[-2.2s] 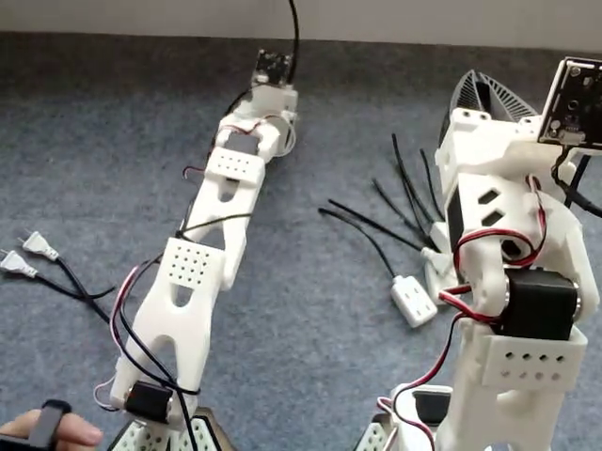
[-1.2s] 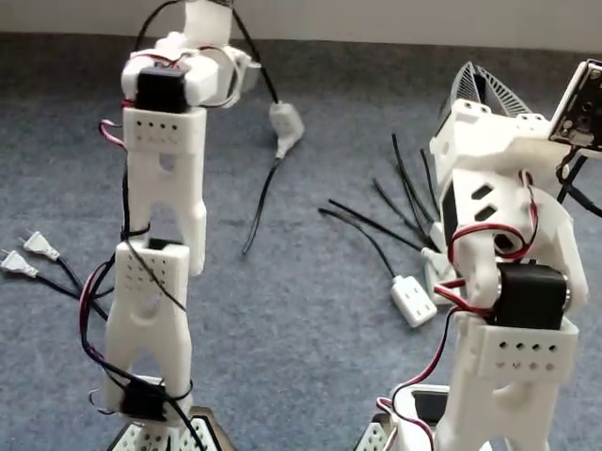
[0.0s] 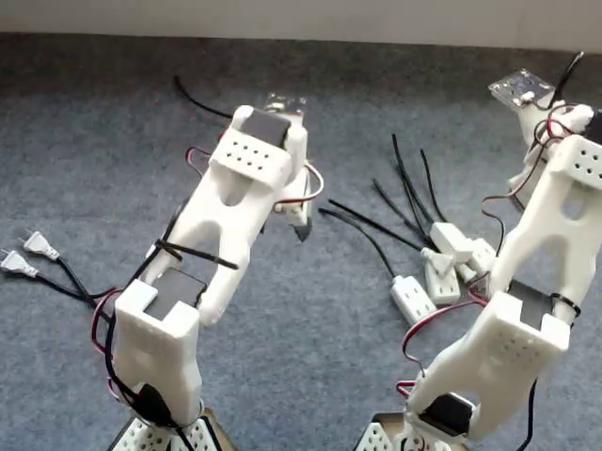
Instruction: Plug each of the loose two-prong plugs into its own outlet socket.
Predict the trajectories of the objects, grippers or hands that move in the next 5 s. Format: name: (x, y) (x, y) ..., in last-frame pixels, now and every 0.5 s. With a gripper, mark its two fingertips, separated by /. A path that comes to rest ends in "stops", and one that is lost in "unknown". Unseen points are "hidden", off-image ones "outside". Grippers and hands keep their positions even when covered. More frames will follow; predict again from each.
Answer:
white outlet socket with black cord: (480, 256) (480, 256) (480, 256) (481, 256) (483, 256) (483, 255) (489, 239) (503, 199) (500, 168) (433, 174) (365, 179)
left gripper: (258, 232)/(303, 241) (248, 238)/(293, 244) (251, 236)/(295, 241) (252, 235)/(296, 241) (252, 235)/(296, 240) (252, 235)/(296, 240) (252, 234)/(296, 239) (253, 233)/(297, 238) (247, 231)/(290, 233) (214, 224)/(257, 212) (181, 217)/(223, 192)
right gripper: (522, 225)/(546, 221) (502, 251)/(541, 244) (491, 247)/(535, 248) (486, 261)/(532, 261) (494, 257)/(539, 259) (477, 261)/(519, 261) (474, 249)/(511, 249) (488, 212)/(521, 213) (487, 183)/(516, 184) (418, 179)/(449, 180) (349, 176)/(382, 175)

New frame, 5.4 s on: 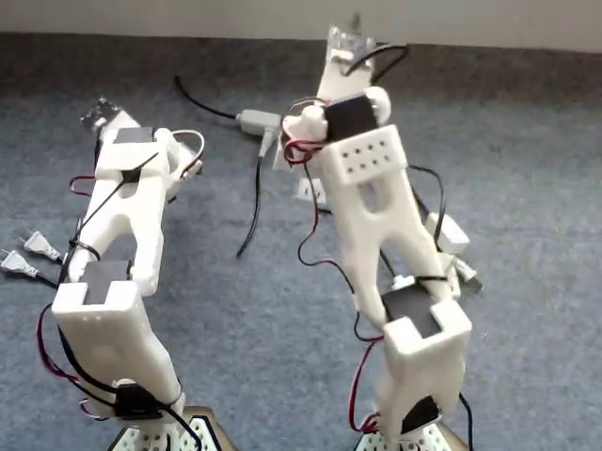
white outlet socket with black cord: (311, 183) (328, 257) (335, 266) (328, 269) (317, 274) (307, 279) (296, 283) (285, 287) (279, 289) (274, 290) (270, 291)
right gripper: (294, 174)/(328, 172) (308, 179)/(360, 179) (319, 211)/(362, 210) (312, 254)/(351, 246) (301, 274)/(340, 262) (290, 294)/(329, 278) (288, 288)/(328, 272) (289, 275)/(329, 261) (276, 285)/(317, 269) (260, 300)/(303, 282) (248, 311)/(290, 291)

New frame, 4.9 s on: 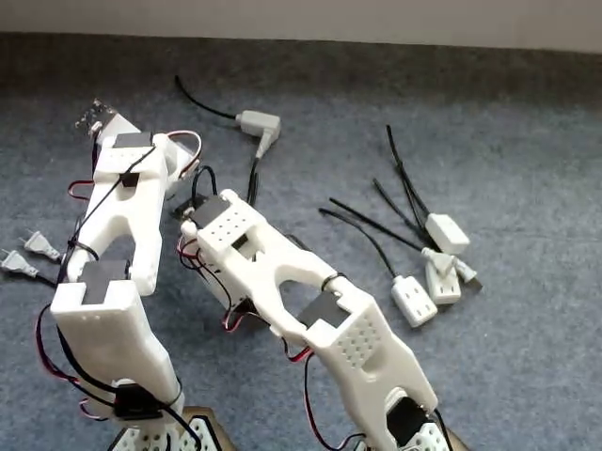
white outlet socket with black cord: (270, 291) (268, 290) (272, 286) (271, 288) (280, 288) (277, 286) (273, 287) (263, 289) (254, 291) (252, 292) (249, 292)
left gripper: (154, 211)/(194, 176) (154, 211)/(194, 176) (152, 210)/(192, 175) (144, 209)/(182, 174) (130, 199)/(160, 166) (108, 204)/(133, 172) (62, 235)/(79, 208) (27, 248)/(39, 215) (0, 258)/(8, 220) stops
right gripper: (247, 313)/(291, 293) (249, 306)/(290, 283) (250, 283)/(288, 270) (239, 286)/(277, 273) (230, 277)/(268, 263) (256, 245)/(294, 233) (284, 240)/(322, 230) (256, 289)/(295, 275) (234, 320)/(275, 303) (234, 280)/(280, 267) (232, 291)/(278, 289)

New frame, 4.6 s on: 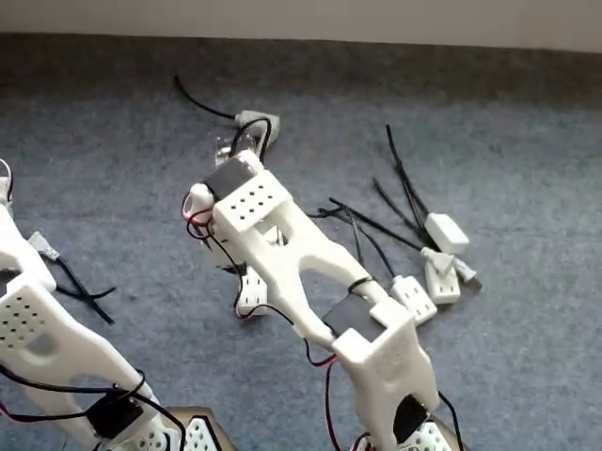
white outlet socket with black cord: (258, 123) (258, 123) (258, 123) (262, 112) (266, 101) stops
white two-prong plug with black cord: (266, 144) (266, 144) (266, 144) (272, 132) (278, 120) hidden (280, 116) stops
white outlet socket with black cord: (252, 292) (248, 292) (245, 291) (248, 262) (251, 233) (252, 221) stops
left gripper: (0, 256)/(11, 214) (0, 260)/(6, 219) (0, 272)/(0, 237) (0, 274)/(0, 239) (0, 276)/(0, 241) (0, 277)/(0, 242) (0, 277)/(0, 242) (0, 288)/(0, 251) (0, 292)/(6, 253) (1, 276)/(32, 231) (5, 273)/(45, 228)
right gripper: (234, 272)/(281, 259) (231, 292)/(276, 290) (227, 298)/(264, 295) (230, 266)/(267, 265) (233, 234)/(270, 236) (233, 196)/(276, 198) (231, 143)/(265, 143) (245, 81)/(261, 83) (295, 145)/(309, 146) (328, 238)/(336, 236) (336, 246)/(343, 244)

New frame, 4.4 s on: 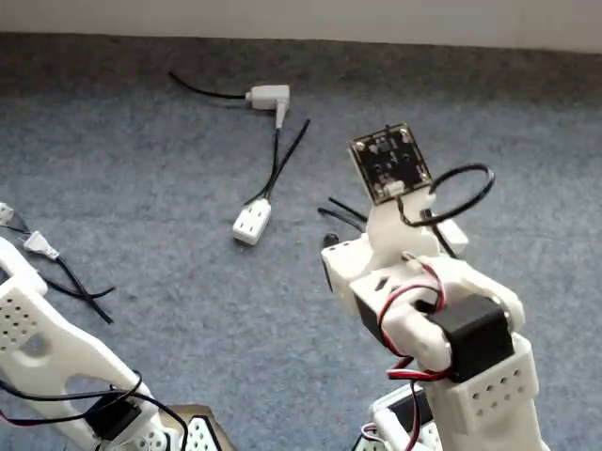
white two-prong plug with black cord: (40, 246) (40, 246) (40, 246) (41, 246) (41, 246) (42, 251) (43, 257) stops
left gripper: (0, 277)/(29, 232) (4, 274)/(43, 228) (9, 270)/(56, 225) (12, 267)/(63, 223) (13, 266)/(61, 223) (22, 256)/(66, 210) (30, 252)/(77, 205) (28, 249)/(75, 202) (25, 246)/(72, 197) (27, 251)/(74, 212) (34, 261)/(81, 239)
right gripper: (326, 237)/(335, 235) (334, 244)/(342, 243) (342, 252)/(349, 251) (347, 256)/(353, 256) stops

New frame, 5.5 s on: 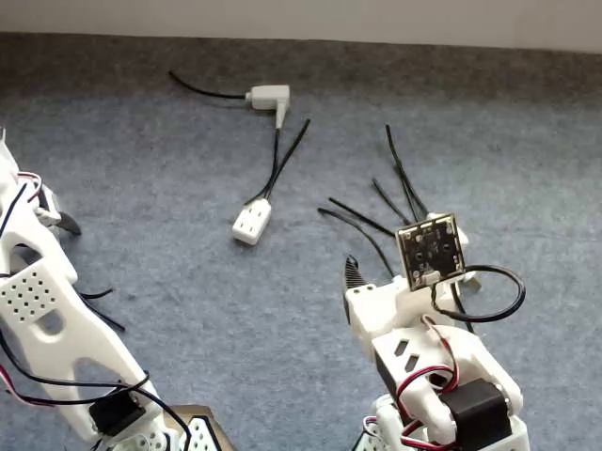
white two-prong plug with black cord: (40, 259) (53, 240) (49, 169) (64, 117) (123, 122) (210, 169) (246, 219) (308, 252) (344, 279) (346, 283) hidden
left gripper: (34, 260)/(80, 235) (45, 241)/(68, 233) (40, 169)/(61, 162) (53, 118)/(76, 113) (111, 122)/(137, 121) (198, 170)/(228, 172) (237, 211)/(272, 212) (302, 239)/(329, 251) (342, 264)/(365, 278) (344, 266)/(366, 282) (340, 263)/(363, 280)
right gripper: (347, 256)/(353, 256) (347, 256)/(353, 256) (347, 256)/(353, 256) (347, 258)/(352, 257) (346, 261)/(352, 260) (357, 256)/(363, 255) (412, 238)/(422, 237) (487, 256)/(512, 245) (469, 257)/(491, 240) (334, 212)/(346, 202) (279, 217)/(287, 215)

